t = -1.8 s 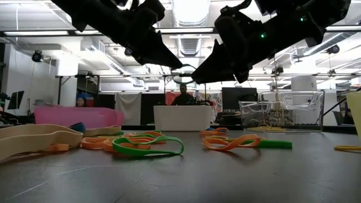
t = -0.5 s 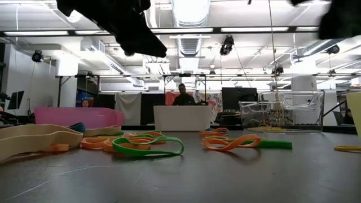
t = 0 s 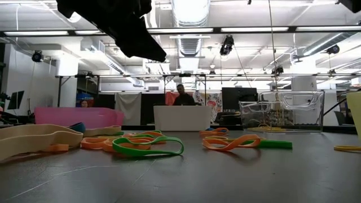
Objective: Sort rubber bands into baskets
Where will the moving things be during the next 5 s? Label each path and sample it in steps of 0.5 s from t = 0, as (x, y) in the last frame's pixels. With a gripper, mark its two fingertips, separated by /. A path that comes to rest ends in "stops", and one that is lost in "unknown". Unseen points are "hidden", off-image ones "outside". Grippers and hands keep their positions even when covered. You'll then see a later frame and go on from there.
green rubber band: (264, 144) (264, 144) (264, 144) (264, 144) (264, 144) (263, 144) (241, 118) (245, 126) (256, 144) stops
thin yellow rubber band: (232, 139) (232, 139) (232, 139) (232, 139) (232, 139) (232, 139) (231, 112) (229, 120) (228, 139) (237, 113) (247, 88)
left gripper: (164, 61)/(166, 55) (164, 61)/(166, 55) (162, 57)/(164, 50) (145, 46)/(146, 41) (142, 51)/(144, 46) (145, 58)/(147, 55) (146, 59)/(148, 56) (147, 58)/(149, 54) (149, 57)/(151, 52) (150, 54)/(152, 49) (151, 51)/(153, 46)
right gripper: outside outside (316, 42)/(320, 43) (242, 78)/(246, 80) (229, 126)/(234, 129) (229, 141)/(232, 143) (216, 103)/(220, 105) (214, 112)/(218, 114) (215, 135)/(219, 137) (224, 107)/(227, 108) (232, 79)/(236, 80)

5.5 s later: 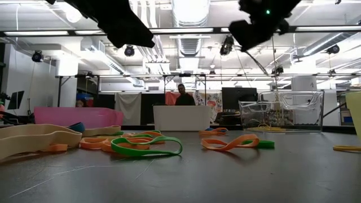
thin yellow rubber band: (257, 63) (268, 87) (276, 109) (272, 129) stops
green rubber band: (144, 135) (144, 135) (144, 135) (144, 135) (144, 135) (144, 135) (145, 136) (145, 136) (153, 125) (166, 79) (173, 52)
left gripper: (152, 47)/(154, 43) (155, 52)/(157, 47) (155, 59)/(157, 54) (138, 74)/(140, 70) (134, 97)/(137, 94) (147, 113)/(151, 111) (152, 123)/(156, 120) (154, 130)/(158, 128) (163, 116)/(166, 115) (174, 68)/(177, 65) (177, 42)/(180, 38)
right gripper: (241, 50)/(244, 51) (260, 69)/(265, 69) (266, 80)/(273, 78) (247, 68)/(255, 67) (240, 59)/(248, 63) (241, 62)/(249, 66) (241, 63)/(249, 67) (241, 63)/(249, 67) (237, 62)/(243, 67) (209, 54)/(214, 63) (190, 49)/(194, 59)

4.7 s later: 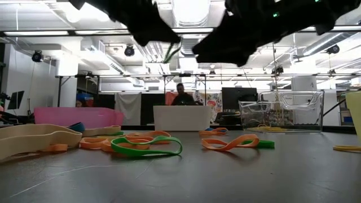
green rubber band: (171, 52) (175, 51) (178, 50) (180, 49) hidden hidden hidden hidden hidden hidden hidden
orange rubber band: (148, 136) (148, 136) (148, 136) (148, 136) (148, 136) (148, 136) (148, 136) (149, 137) (149, 137) (149, 137) (162, 102)
left gripper: (178, 43)/(180, 39) (177, 42)/(179, 37) (175, 40)/(177, 35) (172, 42)/(174, 36) (161, 53)/(163, 48) (156, 57)/(159, 53) (156, 58)/(159, 55) (156, 80)/(159, 76) (156, 114)/(161, 112) (157, 138)/(161, 136) (167, 100)/(170, 98)
right gripper: (192, 50)/(197, 61) (188, 49)/(192, 57) (184, 47)/(187, 54) (180, 46)/(183, 51) outside outside outside outside outside (249, 52)/(253, 55) (249, 56)/(253, 59)

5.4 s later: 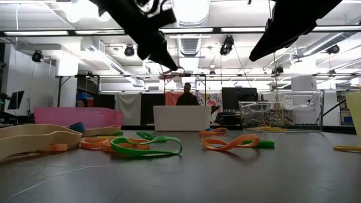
orange rubber band: (172, 74) (169, 89) hidden hidden hidden hidden hidden hidden hidden hidden hidden
thin yellow rubber band: (108, 137) (108, 137) (108, 137) (108, 137) (108, 137) (108, 137) (108, 137) (112, 134) (122, 130) (116, 135) (112, 138)
left gripper: (174, 70)/(177, 68) (171, 87)/(174, 85) (168, 92)/(171, 89) (151, 75)/(155, 73) (118, 86)/(123, 85) (94, 127)/(104, 124) (95, 137)/(106, 135) (99, 140)/(106, 139) (111, 124)/(116, 122) (131, 96)/(135, 94) (123, 103)/(128, 101)
right gripper: (249, 58)/(253, 61) (247, 61)/(251, 65) (247, 62)/(251, 66) (247, 62)/(251, 66) (240, 57)/(244, 61) (241, 58)/(245, 62) (241, 58)/(245, 62) (241, 58)/(245, 62) (231, 51)/(234, 56) (200, 53)/(203, 61) (183, 60)/(186, 69)

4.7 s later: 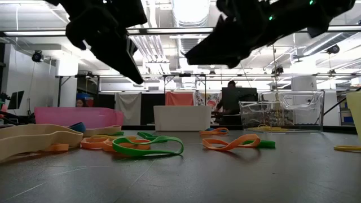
thin yellow rubber band: (112, 138) (112, 138) (112, 138) (116, 127) (121, 117) (125, 107) (129, 90) (132, 73) (139, 71) (147, 72) (202, 77)
left gripper: (139, 84)/(143, 82) (112, 116)/(118, 114) (120, 122)/(127, 120) (127, 110)/(133, 108) (135, 98)/(139, 96) (142, 86)/(146, 83) (148, 63)/(151, 60) (154, 41)/(156, 37) (153, 35)/(155, 29) (151, 34)/(153, 23) (140, 30)/(142, 17)
right gripper: (185, 55)/(188, 64) (181, 63)/(184, 72) (183, 60)/(186, 69) (176, 61)/(180, 69) (170, 61)/(173, 69) (163, 62)/(166, 69) (147, 54)/(153, 64) (131, 45)/(140, 59) (135, 48)/(142, 58) (144, 54)/(148, 59) (205, 63)/(208, 65)

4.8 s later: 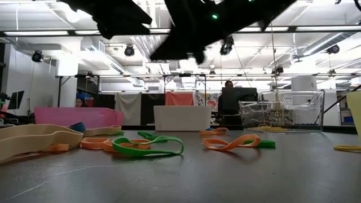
thin yellow rubber band: (151, 73) (240, 92) (266, 117) (267, 127) stops
large beige rubber band: (35, 142) (35, 142) (35, 142) (35, 142) (35, 142) (35, 142) (35, 142) (38, 117) (42, 93) (44, 78) hidden
left gripper: (150, 33)/(152, 20) (136, 40)/(137, 25) (108, 56)/(110, 48) (69, 86)/(74, 83) (50, 118)/(57, 117) (51, 133)/(56, 132) (58, 134)/(63, 133) (55, 93)/(60, 92) (53, 52)/(58, 50) (51, 27)/(56, 25) outside
right gripper: (149, 57)/(152, 60) (240, 75)/(243, 77) (260, 86)/(268, 85) (247, 74)/(258, 74) (240, 58)/(250, 60) stops

